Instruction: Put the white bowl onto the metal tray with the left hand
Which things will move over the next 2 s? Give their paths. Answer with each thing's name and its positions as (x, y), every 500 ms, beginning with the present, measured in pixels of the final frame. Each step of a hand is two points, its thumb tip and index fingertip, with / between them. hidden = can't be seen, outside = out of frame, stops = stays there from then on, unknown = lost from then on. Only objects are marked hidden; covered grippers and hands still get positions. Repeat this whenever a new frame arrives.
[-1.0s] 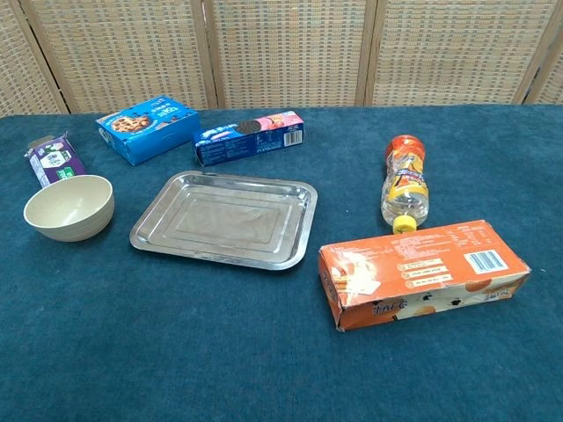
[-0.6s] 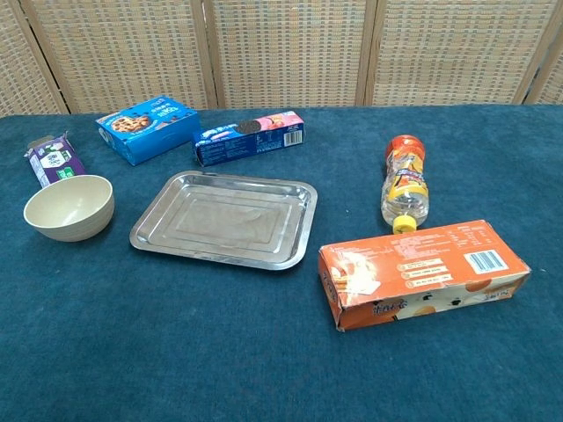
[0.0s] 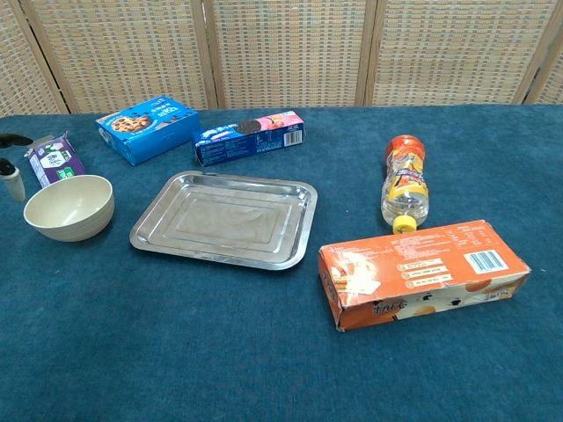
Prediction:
white bowl: (70, 207) (71, 207) (72, 201) (154, 177) (205, 183)
left robot hand: (0, 220)/(19, 198) (36, 229)/(49, 217) (44, 223)/(48, 213) (124, 201)/(129, 190) (177, 204)/(181, 194)

